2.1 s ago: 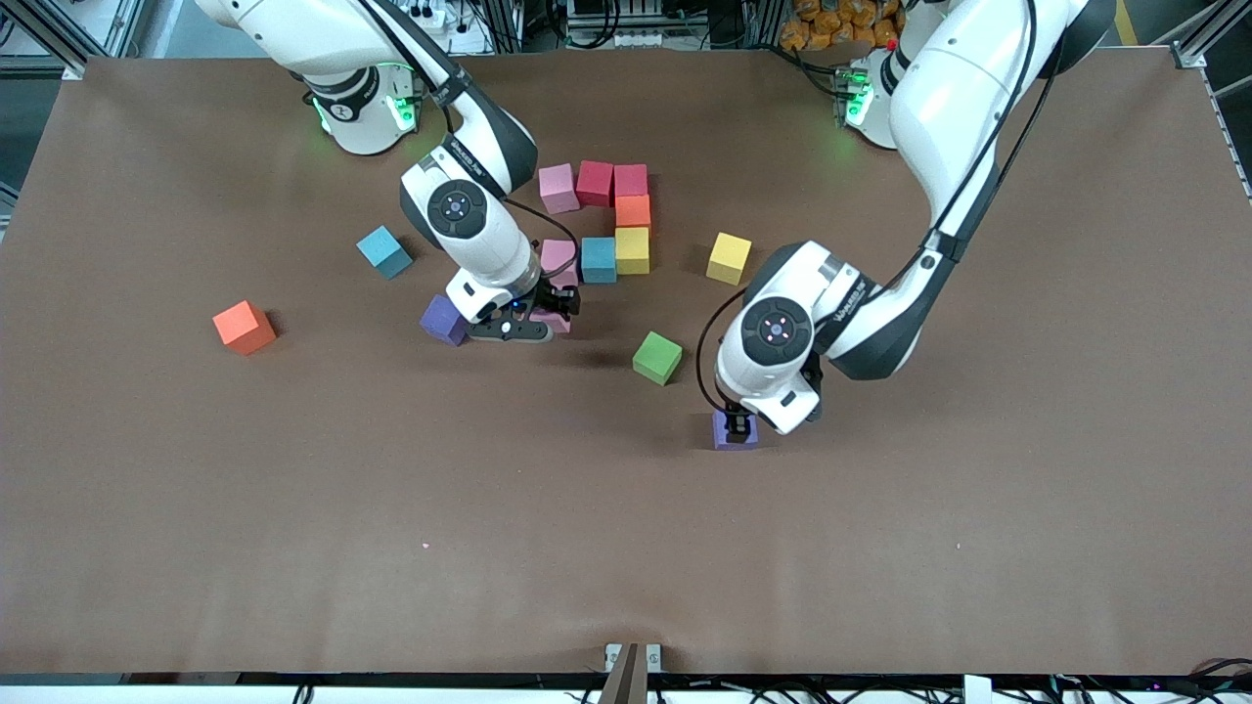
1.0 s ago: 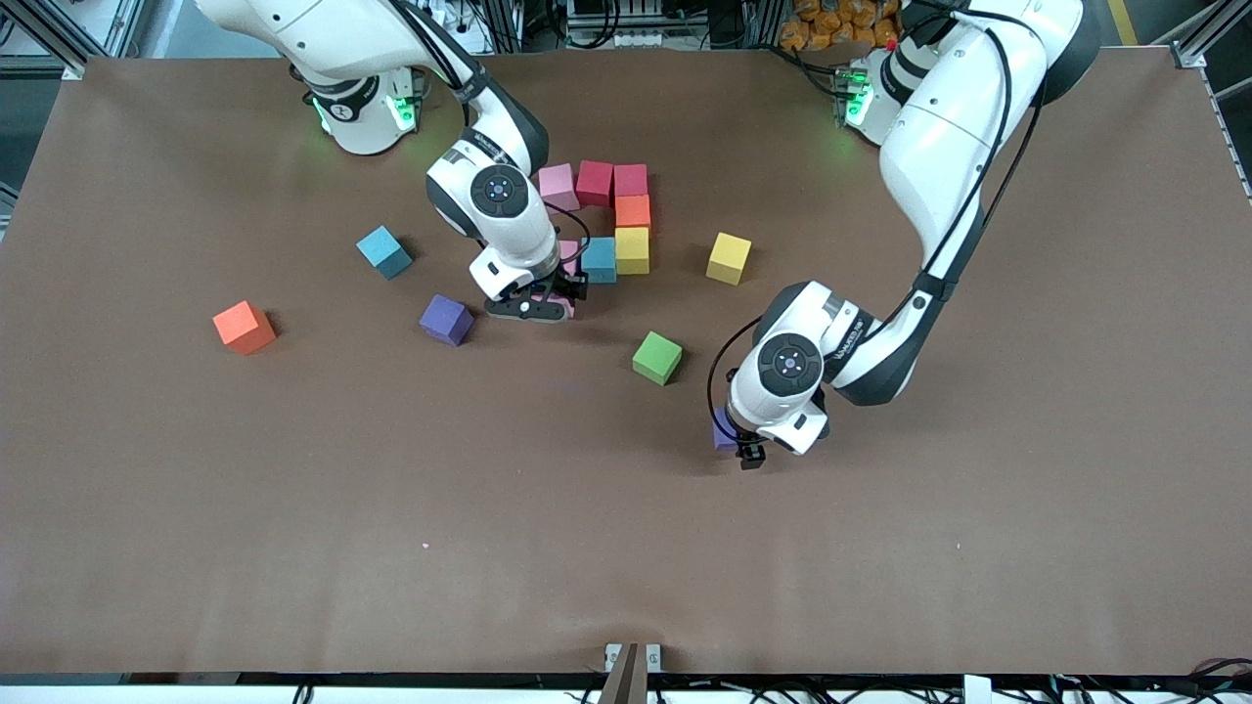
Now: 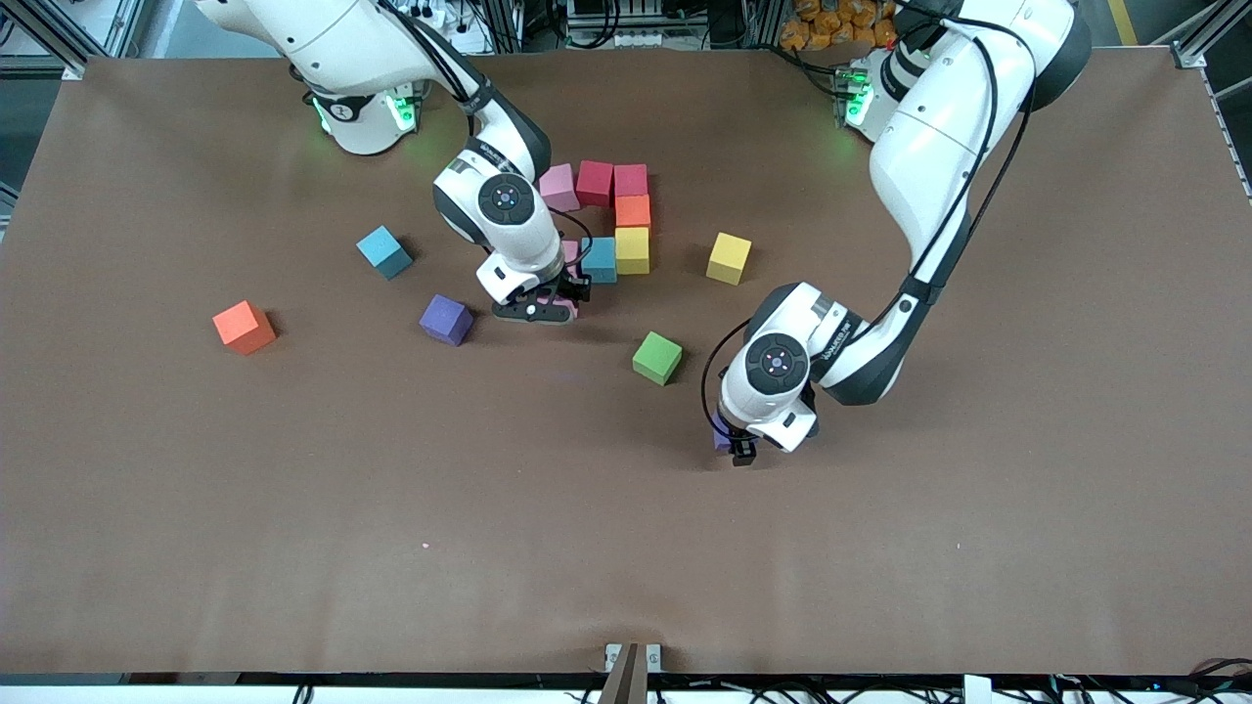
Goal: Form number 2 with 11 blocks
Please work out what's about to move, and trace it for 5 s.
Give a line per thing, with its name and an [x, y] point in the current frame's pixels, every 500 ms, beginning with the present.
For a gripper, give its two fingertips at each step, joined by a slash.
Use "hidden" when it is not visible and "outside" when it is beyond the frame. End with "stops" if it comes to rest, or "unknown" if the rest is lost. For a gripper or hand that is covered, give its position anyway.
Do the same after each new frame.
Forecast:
purple block: [736, 428] [735, 427] [732, 431] [718, 433] [708, 429] hidden hidden [626, 399] [591, 376] [569, 356] [561, 346]
robot's left gripper: [734, 451]/[726, 400] [731, 442]/[726, 410] [729, 450]/[726, 418] [711, 448]/[716, 416] [693, 439]/[709, 412] [687, 435]/[708, 412] [666, 425]/[693, 408] [602, 396]/[633, 385] [565, 368]/[597, 364] [554, 353]/[585, 351] [540, 339]/[571, 338]
robot's right gripper: [543, 302]/[575, 304] [542, 302]/[574, 304] [542, 302]/[574, 304] [541, 302]/[574, 304] [533, 301]/[579, 304] [525, 300]/[573, 305] [489, 302]/[543, 309] [428, 332]/[483, 332] [339, 370]/[395, 361] [255, 372]/[308, 354] [208, 357]/[256, 330]

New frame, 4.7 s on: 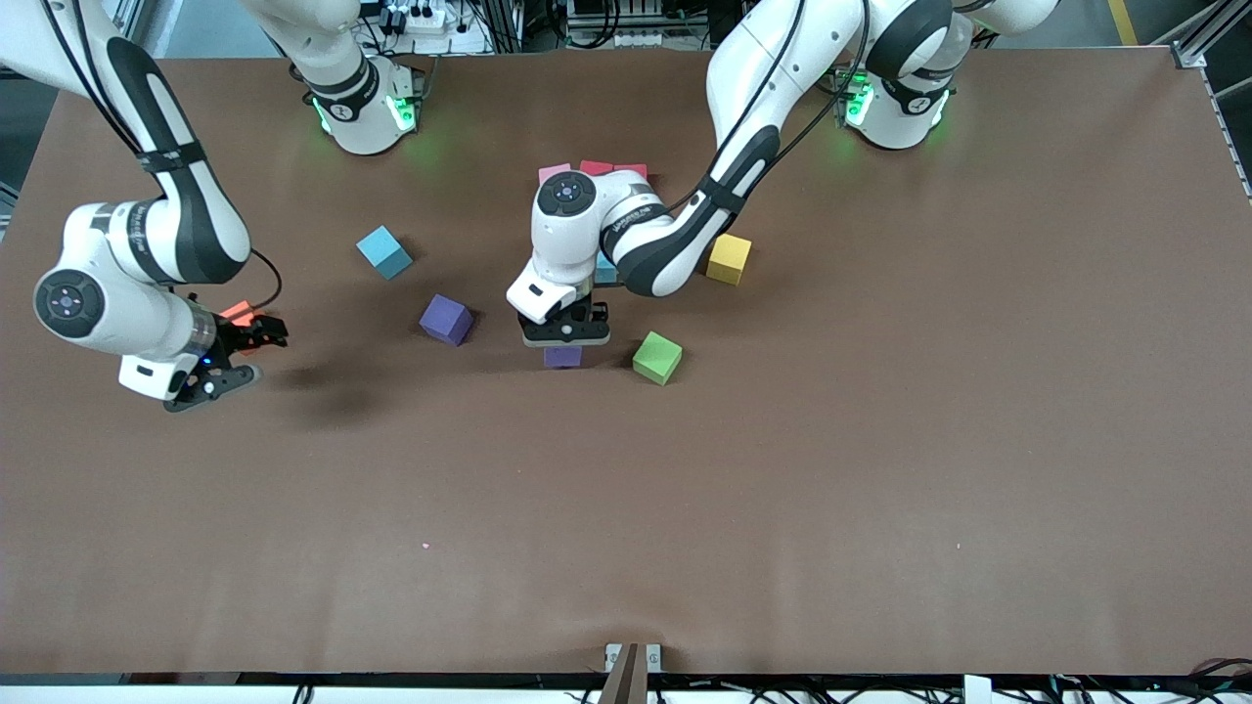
orange block: [245, 327] [245, 327] [245, 327] [246, 327] [251, 328] [254, 329] [256, 329] [258, 329] [248, 332] [242, 339] [275, 348]
robot's left gripper: [544, 343]/[575, 342] [538, 335]/[569, 333] [537, 333]/[568, 330] [539, 332]/[569, 330] [537, 328]/[567, 326] [524, 324]/[573, 321] [513, 326]/[564, 323] [544, 350]/[597, 340] [638, 401]/[677, 367] [652, 398]/[676, 353] [660, 370]/[681, 326]
robot's right gripper: [229, 363]/[280, 341] [202, 353]/[248, 325] [203, 335]/[246, 310] [212, 330]/[253, 305] [228, 335]/[268, 309] [230, 338]/[269, 311] [236, 339]/[274, 311] [243, 342]/[278, 315] [243, 345]/[269, 325] [217, 348]/[243, 326] [252, 361]/[282, 339]

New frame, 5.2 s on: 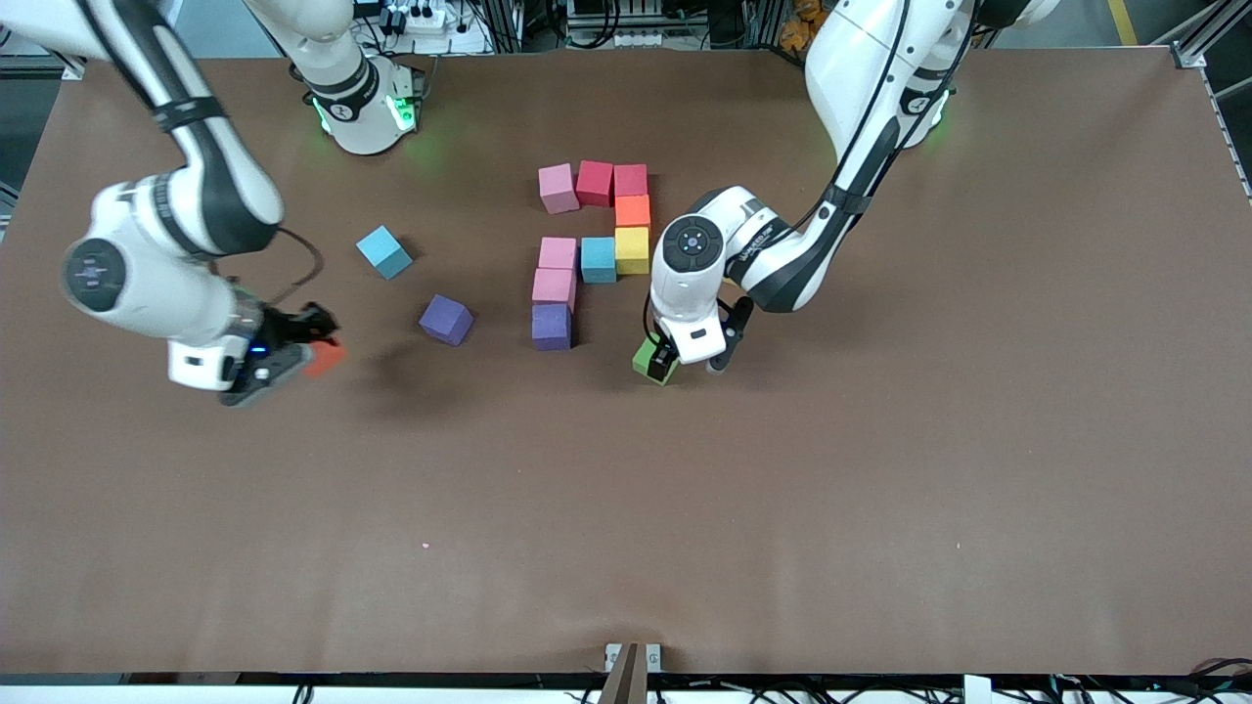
orange block: [317, 352] [424, 352] [498, 360] [519, 367] [532, 370] [547, 367] [546, 375] [550, 375] [566, 371] [580, 366] [594, 361]
green block: [657, 358] [657, 358] [657, 358] [669, 365] [694, 385] [769, 409] [770, 409] [768, 409] [761, 414] [753, 412] [747, 409]
robot's left gripper: [661, 371]/[682, 328] [658, 378]/[679, 334] [655, 379]/[675, 336] [657, 374]/[670, 347] [701, 405]/[709, 376] [780, 430]/[782, 399] [779, 428]/[779, 398] [777, 427]/[776, 397] [771, 430]/[768, 399] [768, 432]/[765, 401] [758, 427]/[753, 396]
robot's right gripper: [300, 363]/[331, 343] [409, 360]/[442, 347] [482, 366]/[515, 358] [490, 383]/[522, 377] [516, 377]/[549, 372] [534, 372]/[566, 368] [531, 381]/[564, 377] [534, 379]/[567, 375] [549, 373]/[582, 370] [573, 371]/[606, 363] [582, 375]/[608, 353]

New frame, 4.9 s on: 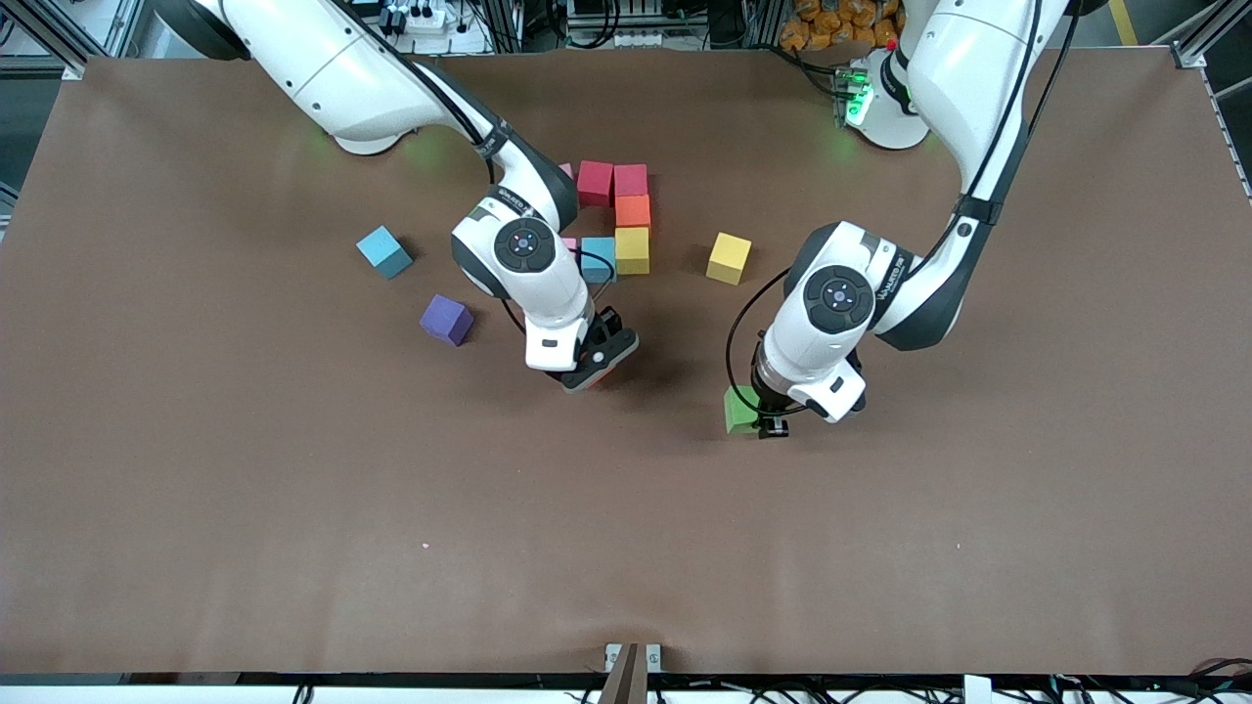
orange block: [593, 362] [599, 354] [591, 360] [591, 355] [591, 352] [592, 346] [595, 338] stops
green block: [747, 409] [747, 411] [751, 413] [764, 417] [766, 419] [771, 423] stops
robot's left gripper: [758, 427]/[754, 396] [759, 427]/[753, 396] [765, 429]/[757, 398] [782, 435]/[773, 404] [780, 433]/[769, 403] [787, 435]/[774, 405] stops
robot's right gripper: [580, 375]/[607, 355] [596, 368]/[616, 342] [588, 373]/[602, 344] [589, 369]/[601, 339] [591, 368]/[601, 338] [589, 361]/[596, 330] [603, 349]/[607, 318] [604, 345]/[606, 315] [599, 343]/[601, 313] stops

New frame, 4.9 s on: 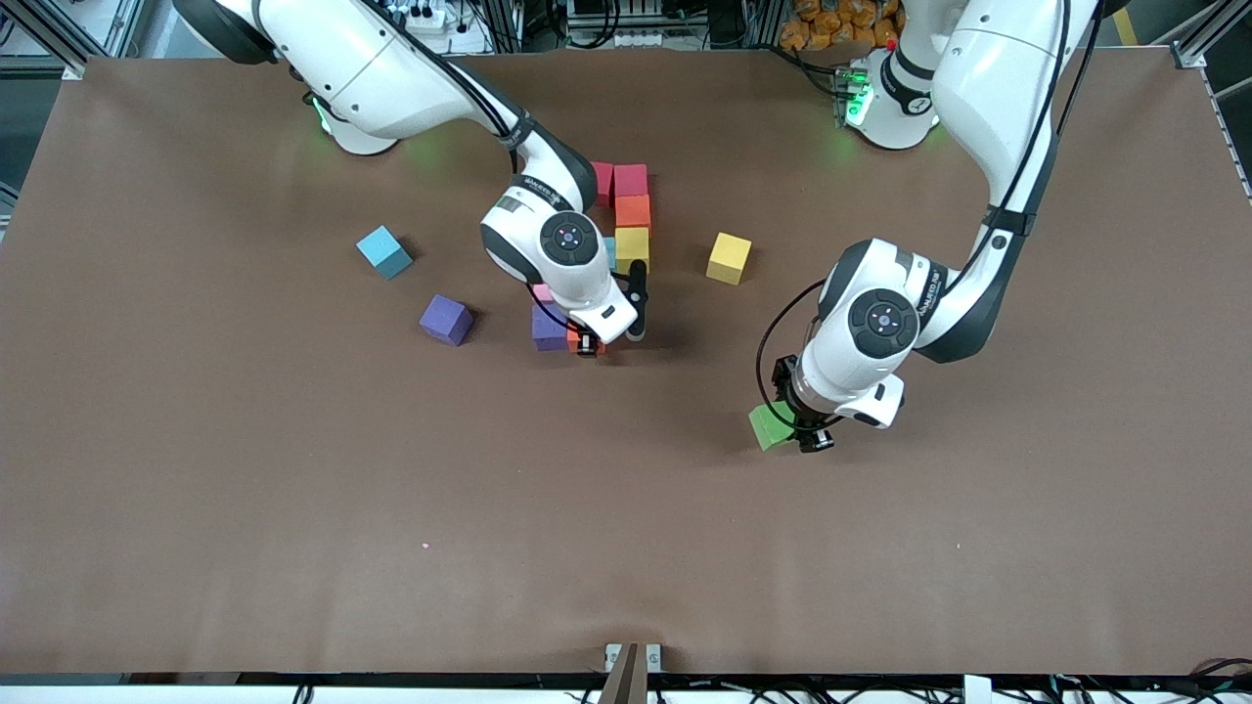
green block: [775, 426] [773, 424] [769, 422] [724, 392] [675, 356] [644, 328] [637, 327] [631, 327] stops
robot's left gripper: [792, 437]/[778, 408] [791, 437]/[778, 407] [787, 435]/[774, 406] [746, 412]/[737, 382] [682, 370]/[679, 342] [647, 340]/[648, 313] [642, 339]/[644, 312] [636, 339]/[638, 312] [632, 343]/[634, 316] [630, 347]/[633, 316] [633, 361]/[637, 311]
robot's right gripper: [592, 348]/[594, 318] [593, 351]/[595, 315] [601, 350]/[602, 302] [568, 340]/[574, 289] [427, 377]/[453, 324] [321, 397]/[361, 349] [217, 385]/[270, 343] [172, 379]/[231, 348] [148, 365]/[214, 348] [92, 358]/[164, 351] [62, 345]/[137, 339]

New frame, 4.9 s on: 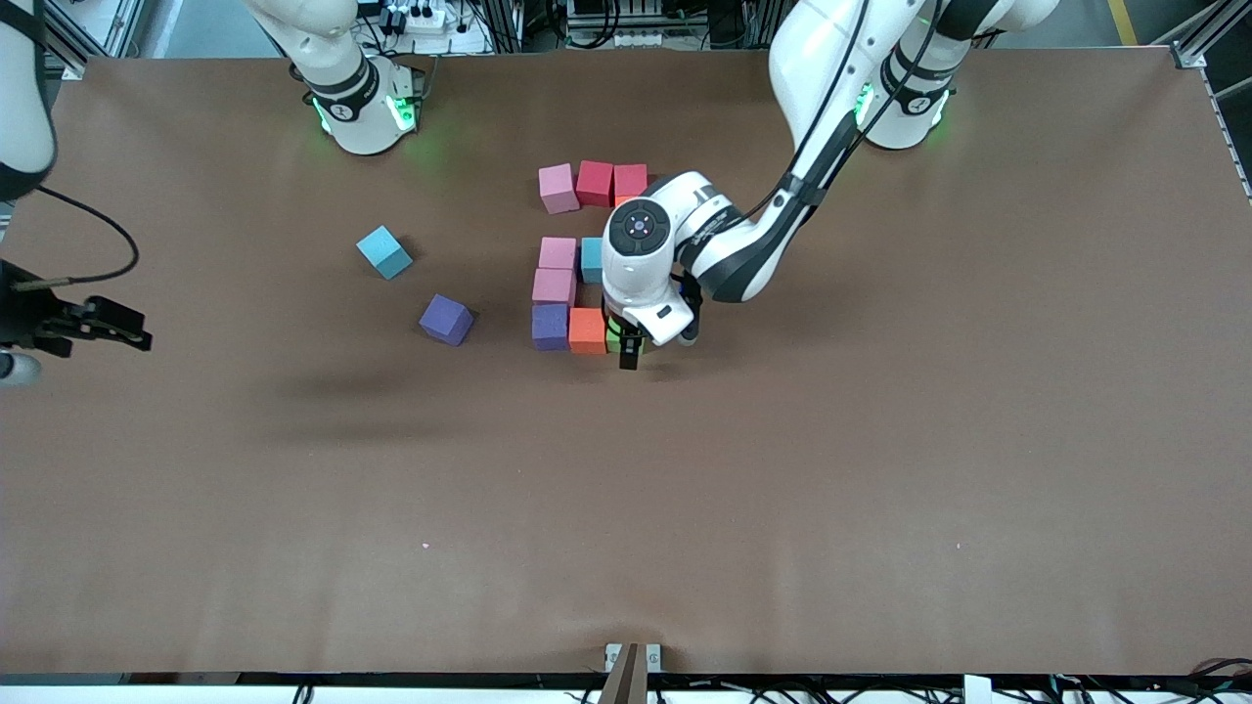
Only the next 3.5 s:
robot's left gripper: [629, 360]/[633, 311] [688, 371]/[695, 315] [789, 399]/[806, 339] [875, 353]/[920, 303] [958, 280]/[1027, 252] [1014, 243]/[1097, 230] [1025, 236]/[1110, 230] [1048, 225]/[1132, 222]
robot's right gripper: [72, 349]/[145, 343] [43, 342]/[119, 337] [48, 333]/[124, 327] [54, 330]/[128, 323] [30, 325]/[105, 320] [18, 324]/[95, 319] [11, 325]/[89, 320] [1, 323]/[83, 319]

